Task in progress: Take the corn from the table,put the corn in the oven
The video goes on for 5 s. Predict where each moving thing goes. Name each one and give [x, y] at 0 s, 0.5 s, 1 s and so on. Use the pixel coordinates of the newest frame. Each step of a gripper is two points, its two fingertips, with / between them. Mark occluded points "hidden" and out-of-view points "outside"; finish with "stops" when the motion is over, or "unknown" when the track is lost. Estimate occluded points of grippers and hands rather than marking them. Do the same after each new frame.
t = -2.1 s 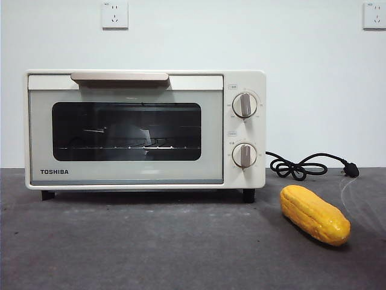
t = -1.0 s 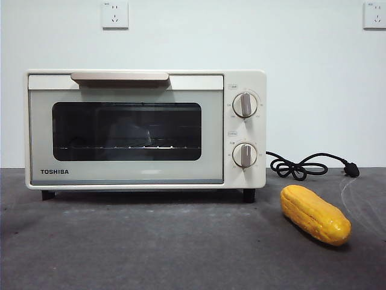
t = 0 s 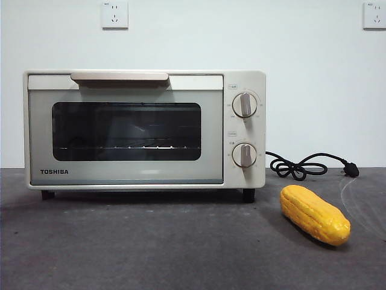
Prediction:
yellow corn cob: [315, 215] [315, 215] [315, 215] [315, 215] [315, 215] [315, 215] [320, 215] [326, 147] [330, 52] [330, 7] [329, 6]
left gripper: outside outside outside outside outside outside outside outside outside [111, 38]/[115, 34] [116, 66]/[120, 62]
right gripper: outside [293, 43]/[341, 58] [277, 117]/[329, 128] [283, 190]/[340, 185] [291, 210]/[347, 202] [293, 225]/[346, 217] [308, 226]/[339, 217] [314, 155]/[342, 148] [315, 53]/[347, 52] [313, 0]/[348, 8] [313, 0]/[348, 8]

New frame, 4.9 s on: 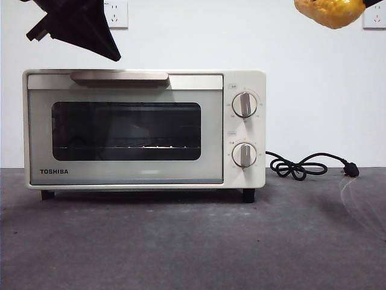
yellow corn cob: [329, 7] [328, 5] [327, 3] [326, 2] [310, 0] hidden [153, 5] [99, 45] [106, 98] [101, 112] [123, 111]
oven door with glass window: [126, 129] [125, 129] [124, 129] [119, 136] [114, 147] [113, 196] stops
left gripper: [116, 61]/[120, 57] [116, 73]/[120, 69] [115, 75]/[120, 72] [90, 102]/[97, 99] [83, 117]/[91, 114] [108, 20]/[113, 17] outside outside outside outside outside
right gripper: [313, 0]/[348, 8] [312, 0]/[347, 7] [311, 0]/[346, 6] [309, 0]/[344, 4] outside outside [140, 7]/[166, 6] [90, 61]/[112, 51] [104, 109]/[117, 94] [103, 122]/[113, 106] [122, 120]/[131, 104]

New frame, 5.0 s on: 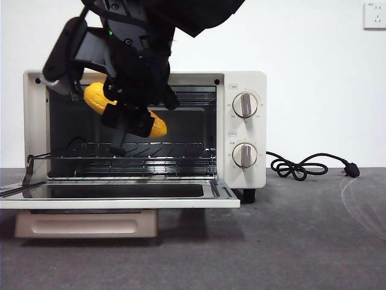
yellow corn cob: [124, 111] [125, 123] [125, 127] [125, 138] [125, 138] [119, 139] stops
right gripper: [123, 120]/[132, 104] [124, 132]/[133, 116] [122, 138]/[138, 108] [121, 143]/[145, 100] [123, 141]/[150, 104] [144, 100]/[165, 72] [171, 43]/[196, 24] outside outside outside outside

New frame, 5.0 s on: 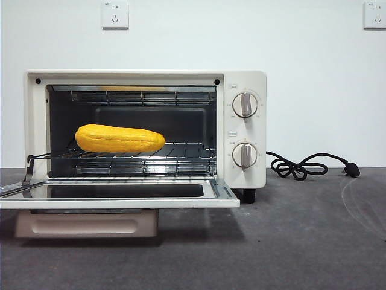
yellow corn cob: [119, 139] [119, 139] [121, 136] [127, 129] [133, 135] stops
oven door with glass window: [113, 198] [113, 198] [113, 186] [119, 143] [126, 129] stops
left gripper: outside outside outside [1, 120]/[4, 116] outside [25, 39]/[27, 35] outside outside [1, 51]/[2, 47] outside outside
right gripper: outside outside outside outside outside outside outside outside [280, 0]/[320, 5] [293, 0]/[334, 13] [295, 0]/[336, 14]

